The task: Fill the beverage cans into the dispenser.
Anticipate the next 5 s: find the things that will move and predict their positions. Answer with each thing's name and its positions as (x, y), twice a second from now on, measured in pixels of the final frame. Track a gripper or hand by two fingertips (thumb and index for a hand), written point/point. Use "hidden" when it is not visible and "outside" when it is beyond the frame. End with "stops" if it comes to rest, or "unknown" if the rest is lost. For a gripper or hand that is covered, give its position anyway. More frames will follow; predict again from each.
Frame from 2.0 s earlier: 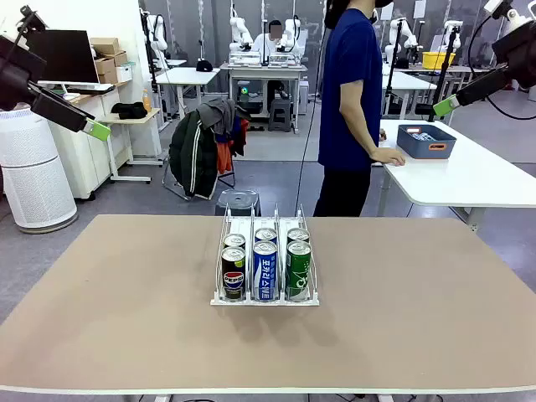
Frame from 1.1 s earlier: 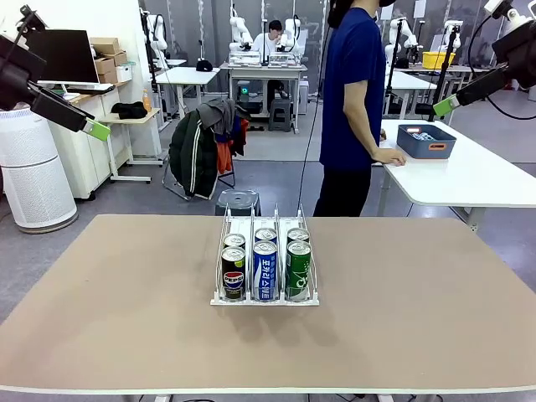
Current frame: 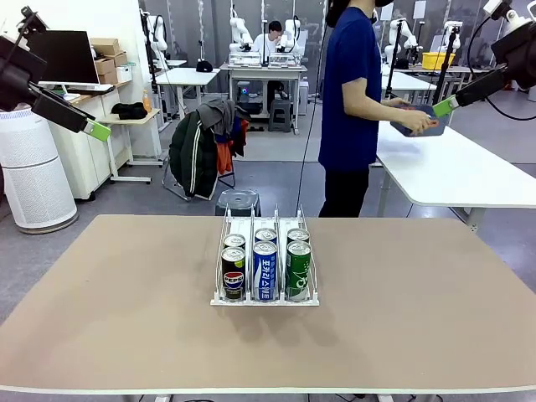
blue-gray plastic bin: (418, 121) (392, 105) (363, 112) (312, 118) (278, 124) (263, 130) (262, 133) (260, 136) (259, 135) stops
hand on the left: (434, 121)/(428, 127) (394, 103)/(389, 110) (338, 100)/(340, 121) (280, 101)/(276, 122) (242, 106)/(233, 129) (226, 110)/(215, 134) (224, 114)/(214, 138) (222, 117)/(213, 142) (219, 116)/(205, 135) (224, 111)/(206, 120) (245, 113)/(237, 120)
hand on the right: (408, 103)/(413, 107) (399, 91)/(405, 93) (383, 95)/(390, 101) (344, 103)/(354, 114) (321, 107)/(329, 126) (306, 114)/(314, 137) (305, 117)/(313, 140) (303, 120)/(311, 143) (300, 120)/(309, 142) (296, 117)/(307, 138) (296, 117)/(307, 138)

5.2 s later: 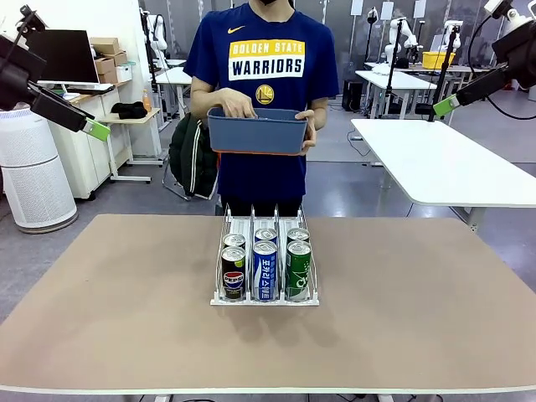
black Pepsi can: hidden (254, 115) (255, 120) (234, 92) (221, 92) (195, 84) (157, 120) (153, 131) (156, 130) (155, 129) (152, 136)
hand on the left: (254, 114)/(250, 120) (260, 98)/(258, 104) (257, 102)/(259, 111) (226, 79)/(230, 86) (209, 87)/(225, 99) (212, 83)/(188, 88) (175, 116)/(144, 123) (176, 129)/(140, 137) (179, 128)/(144, 136) (178, 127)/(143, 136) (175, 134)/(140, 144)

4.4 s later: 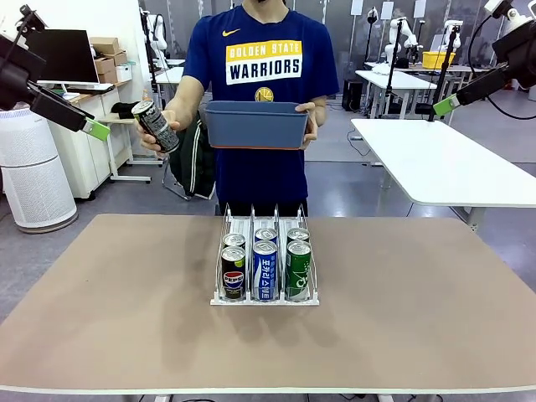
blue-gray plastic bin: (256, 125) (250, 126) (245, 128) (248, 131) stops
black Pepsi can: (156, 127) (153, 135) (152, 142) (158, 142) (158, 140) (158, 147) (158, 148) (158, 149) stops
hand on the left: (178, 126)/(144, 134) (176, 133)/(141, 142) (175, 140)/(140, 151) (181, 139)/(147, 150) (181, 137)/(147, 148) (180, 144)/(148, 157) (180, 145)/(148, 158) (180, 146)/(148, 159) (179, 146)/(147, 159) stops
hand on the right: (296, 109)/(307, 132) (289, 110)/(300, 134) (285, 112)/(296, 137) (288, 113)/(299, 136) (289, 110)/(301, 134) (290, 113)/(301, 137) stops
robot's left gripper: (106, 136)/(93, 122) (106, 136)/(93, 122) (106, 136)/(93, 122) (106, 136)/(93, 122) (106, 136)/(93, 122) (106, 136)/(93, 122) (112, 134)/(97, 125) (135, 133)/(117, 121) (154, 140)/(134, 127) (165, 147)/(145, 134) (163, 149)/(143, 138)

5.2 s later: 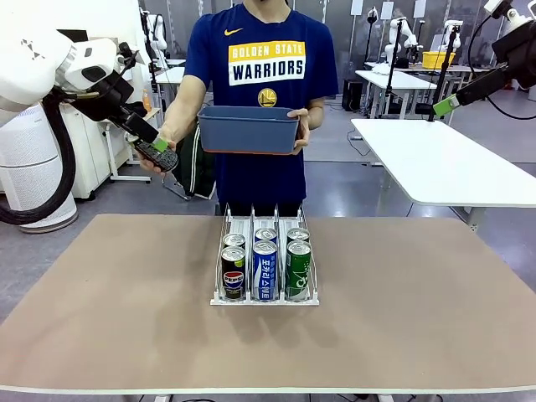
hand on the left: (175, 145)/(143, 158) (175, 144)/(142, 157) (174, 142)/(141, 156) (175, 142)/(141, 155) (176, 143)/(142, 156) (175, 140)/(142, 154) (176, 141)/(141, 154) (174, 122)/(129, 149) (172, 103)/(118, 144) (166, 106)/(114, 148) (175, 103)/(145, 130)
robot's left gripper: (164, 149)/(144, 137) (159, 147)/(138, 135) (157, 144)/(136, 132) (155, 144)/(143, 137) (150, 141)/(149, 140) (153, 141)/(143, 135) stops

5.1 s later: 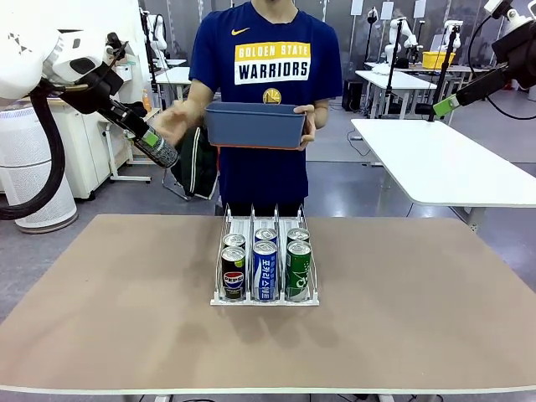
black Pepsi can: (153, 146) (161, 166) (169, 196) (186, 236) (197, 248) (197, 254) (203, 262) (214, 259) (223, 255) (232, 251) (236, 249)
black Pepsi can: (234, 274) (234, 274) (234, 274) (234, 274) (234, 274) (234, 274) (234, 274) (234, 272) (233, 268) (233, 263) (233, 260)
hand on the left: (178, 101)/(152, 126) (200, 109)/(189, 135) (212, 113)/(211, 140) (211, 113)/(210, 139) (211, 112)/(210, 139) (212, 113)/(212, 139) stops
robot's left gripper: (154, 143)/(141, 135) (155, 153)/(141, 147) (171, 197)/(155, 190) (193, 230)/(176, 221) (207, 247)/(190, 239) (202, 252)/(184, 244) (211, 261)/(193, 252) (224, 257)/(207, 249) (230, 256)/(214, 248) (240, 246)/(224, 238) (249, 243)/(234, 235)

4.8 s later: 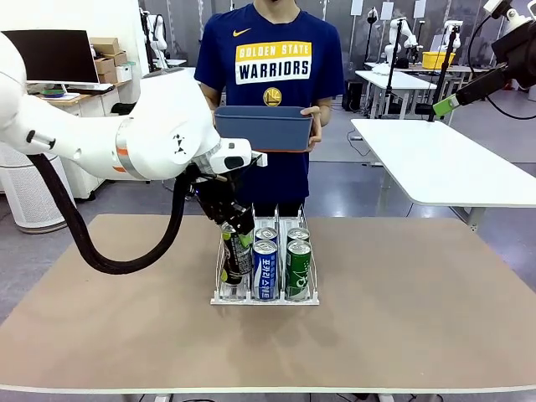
black Pepsi can: (237, 249) (236, 249) (234, 252) (231, 267) (232, 273) stops
hand on the left: (216, 113)/(215, 139) (214, 113)/(213, 139) (213, 113)/(212, 139) (212, 113)/(212, 139) (212, 113)/(212, 139) (213, 114)/(213, 140) (214, 114)/(214, 140) (214, 114)/(215, 141) (217, 115)/(218, 141) (234, 114)/(233, 132) (252, 113)/(247, 123)
robot's left gripper: (247, 244)/(232, 236) (249, 242)/(233, 234) (239, 252)/(223, 244) (237, 271)/(222, 262) (241, 272)/(217, 257) (244, 253)/(218, 238) (245, 251)/(219, 236) (227, 236)/(203, 223) (156, 199)/(138, 182) (117, 145)/(96, 130) (116, 121)/(94, 108)

